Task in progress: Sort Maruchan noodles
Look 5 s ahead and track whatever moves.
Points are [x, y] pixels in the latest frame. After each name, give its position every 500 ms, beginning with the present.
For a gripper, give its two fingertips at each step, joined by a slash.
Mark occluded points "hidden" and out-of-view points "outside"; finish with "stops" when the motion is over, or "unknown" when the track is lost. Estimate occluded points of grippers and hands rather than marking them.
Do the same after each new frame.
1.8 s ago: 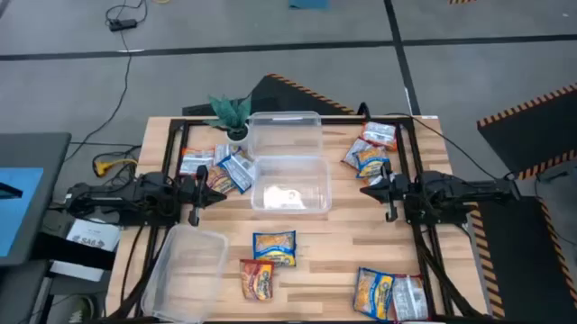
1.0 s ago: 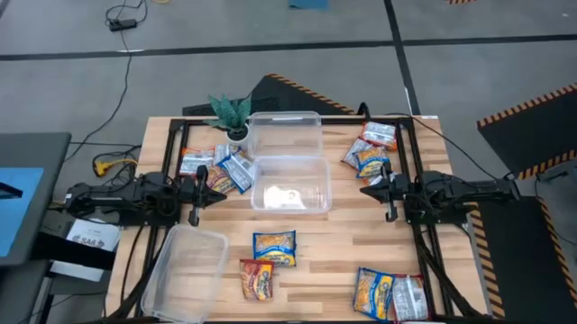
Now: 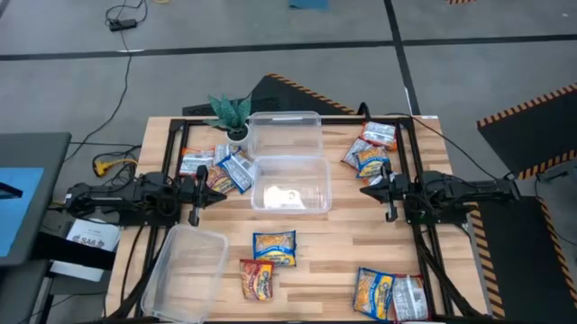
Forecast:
blue Maruchan noodle packet: [371, 162] [371, 162] [371, 162] [371, 162] [371, 162] [371, 162] [371, 162] [371, 162] [371, 162] [369, 162] [354, 151]
robot's right gripper: [361, 191]/[361, 190] [361, 191]/[361, 190] [361, 191]/[361, 190] [361, 191]/[360, 190] [361, 191]/[361, 190] [369, 167]/[369, 165] [359, 172]/[368, 161] [370, 156]/[382, 152] [369, 160]/[379, 157] [371, 157]/[371, 157] [357, 152]/[357, 152]

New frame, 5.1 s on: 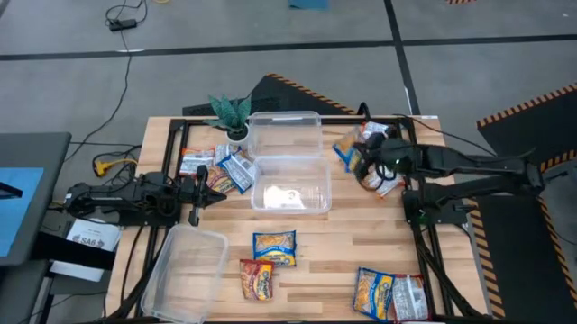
blue Maruchan noodle packet: [350, 148] [311, 134] [291, 145] [288, 148] stops
orange Maruchan noodle packet: [383, 181] [383, 181] [383, 181] [383, 181] [383, 181] [383, 180] [382, 177] [378, 169] [351, 151] [306, 180] [304, 196]
robot's right gripper: [353, 143]/[353, 143] [310, 126]/[310, 126] [300, 127]/[304, 122] [339, 159]/[344, 147] [364, 188]/[373, 181] [364, 187]/[374, 181] [372, 185]/[375, 182] [377, 164]/[378, 164] [349, 138]/[349, 138] [309, 178]/[310, 178] [305, 185]/[306, 180]

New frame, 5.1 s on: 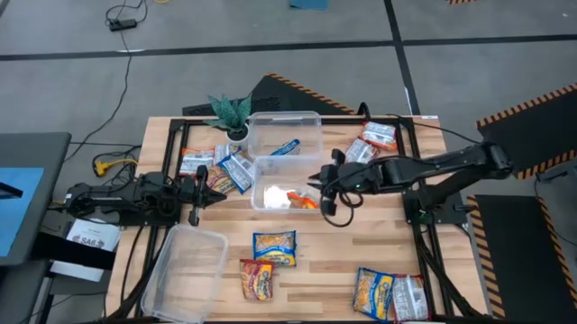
dark red Maruchan noodle packet: [360, 155] [360, 155] [360, 155] [360, 155] [360, 156] [350, 155] [313, 182] [267, 212] [231, 230] [212, 242] [201, 250]
robot's right gripper: [309, 183]/[310, 176] [358, 155]/[371, 147] [362, 151]/[375, 148] [357, 148]/[370, 147] [357, 151]/[364, 150] [358, 137]/[358, 137] [314, 168]/[314, 168] [261, 212]/[261, 212] [226, 232]/[226, 232] [211, 240]/[211, 240] [199, 248]/[199, 247]

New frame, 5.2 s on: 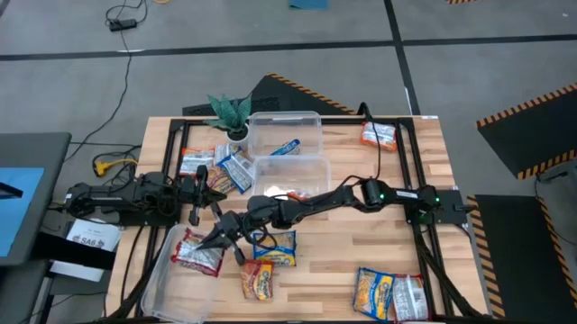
robot's left gripper: [227, 198]/[227, 198] [227, 198]/[227, 198] [227, 198]/[227, 198] [227, 198]/[227, 198] [227, 198]/[227, 198] [227, 197]/[227, 197] [227, 197]/[227, 197] [227, 194]/[227, 194] [226, 169]/[228, 174] [228, 154]/[236, 160] [231, 160]/[240, 166]
robot's right gripper: [198, 248]/[198, 247] [201, 253]/[197, 244] [205, 256]/[197, 239] [216, 226]/[207, 209] [275, 193]/[268, 179] [309, 169]/[311, 152] [332, 167]/[337, 153] [329, 169]/[334, 154] [328, 163]/[333, 148] [321, 167]/[326, 153] [316, 171]/[321, 158]

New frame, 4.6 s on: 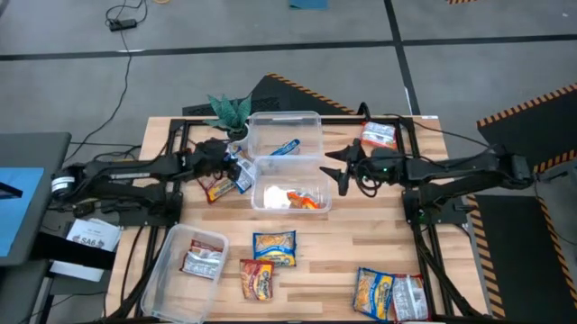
blue and white Maruchan noodle packet: [239, 171] [239, 173] [237, 172] [232, 161] [236, 139] [263, 124] [280, 124] [280, 137] stops
robot's left gripper: [230, 154]/[238, 160] [232, 162]/[240, 167] [235, 166]/[235, 166] [228, 154]/[228, 154] [230, 130]/[230, 130] [267, 113]/[267, 113] [275, 104]/[279, 108] [261, 126]/[267, 135] [234, 161]/[238, 170] [207, 167]/[213, 173] [205, 172]/[212, 178]

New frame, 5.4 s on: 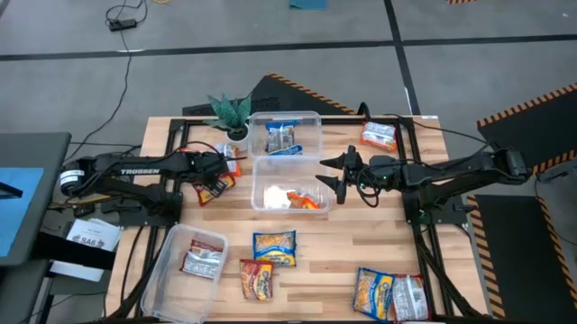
red and yellow Maruchan noodle packet: [212, 183] [212, 182] [212, 181] [213, 181] [215, 180] [215, 180] [215, 181] [220, 177] [227, 176] [226, 190] [226, 203]
robot's left gripper: [205, 174]/[211, 180] [213, 170]/[213, 170] [217, 166]/[217, 166] [221, 164]/[227, 170] [216, 159]/[225, 167] [216, 160]/[226, 167] [218, 163]/[227, 170] [221, 165]/[221, 165] [221, 148]/[221, 148] [225, 147]/[225, 147] [227, 185]/[227, 185]

